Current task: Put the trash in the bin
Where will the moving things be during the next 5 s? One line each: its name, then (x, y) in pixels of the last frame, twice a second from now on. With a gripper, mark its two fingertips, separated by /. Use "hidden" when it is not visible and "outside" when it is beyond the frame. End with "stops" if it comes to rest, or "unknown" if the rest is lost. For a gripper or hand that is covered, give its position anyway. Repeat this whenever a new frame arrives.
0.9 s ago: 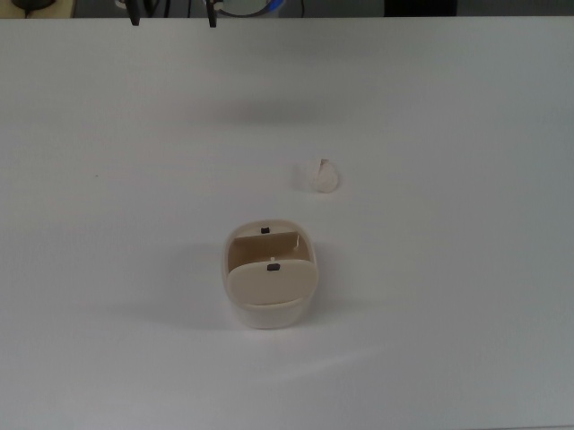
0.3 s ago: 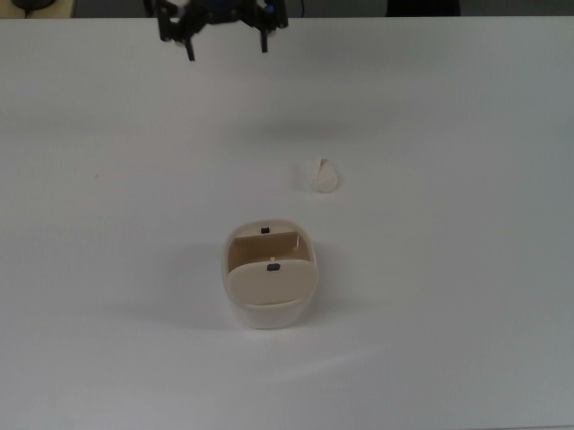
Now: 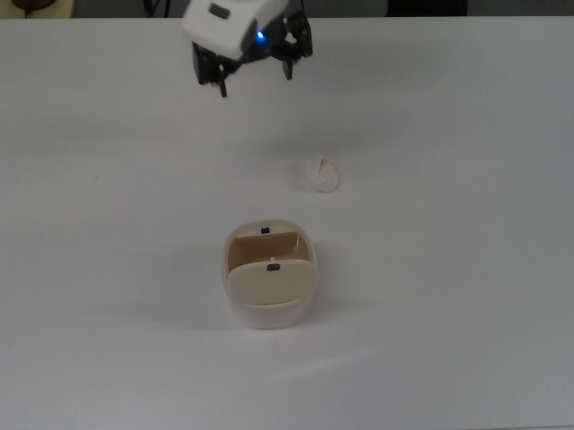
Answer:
crumpled white paper ball: (322, 175) (322, 175) (322, 175) (320, 184) (305, 190) hidden hidden hidden hidden hidden hidden
gripper: (229, 94)/(287, 79) (294, 157)/(340, 138) (303, 186)/(337, 172) (311, 186)/(329, 179) (283, 204)/(305, 199) (252, 234)/(298, 229) (234, 184)/(295, 179) (217, 72)/(282, 75) (175, 30)/(243, 39) (171, 30)/(240, 40) (169, 30)/(238, 40)

